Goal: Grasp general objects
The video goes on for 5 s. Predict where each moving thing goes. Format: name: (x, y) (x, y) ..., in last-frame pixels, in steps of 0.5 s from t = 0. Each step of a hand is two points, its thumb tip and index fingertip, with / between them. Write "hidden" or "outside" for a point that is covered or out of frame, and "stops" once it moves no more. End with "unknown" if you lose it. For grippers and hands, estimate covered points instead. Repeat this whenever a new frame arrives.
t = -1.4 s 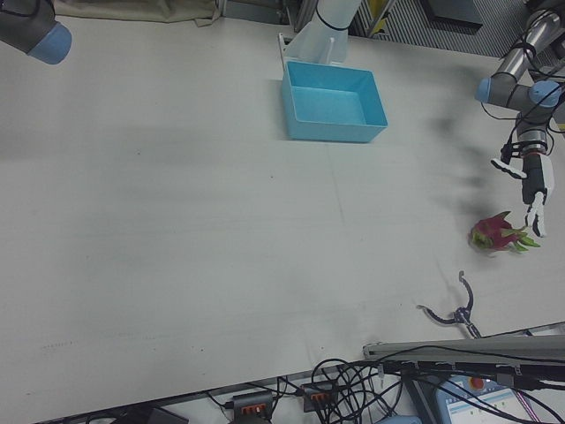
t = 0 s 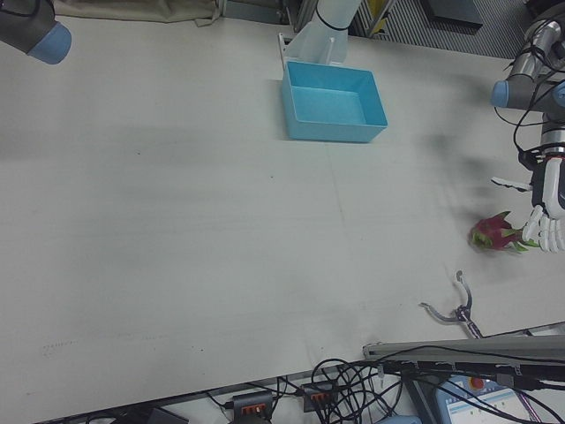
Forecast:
pink dragon fruit: (498, 233) (498, 233) (498, 233) (498, 233) (498, 233) (498, 233) (498, 233) (499, 233) (505, 218) (515, 195) (524, 172)
five-fingered robot hand: (493, 179)/(524, 239) (476, 189)/(505, 246) (466, 196)/(493, 251) (467, 196)/(493, 253) (467, 198)/(493, 254) (467, 202)/(491, 255) (468, 207)/(490, 256) (470, 211)/(489, 256) (482, 200)/(494, 240) (500, 179)/(504, 216) (518, 159)/(513, 192)

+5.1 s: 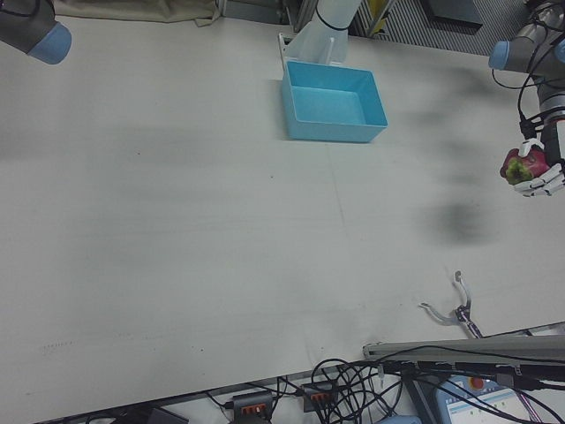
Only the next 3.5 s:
pink dragon fruit: (526, 167) (492, 133) (439, 94) (408, 71) (394, 63) (380, 57) (362, 77) (345, 96)
five-fingered robot hand: (522, 155)/(515, 187) (501, 111)/(478, 141) (450, 72)/(421, 95) (419, 50)/(388, 68) (405, 42)/(375, 58) (393, 34)/(363, 50) (396, 30)/(363, 63) (398, 26)/(364, 76)

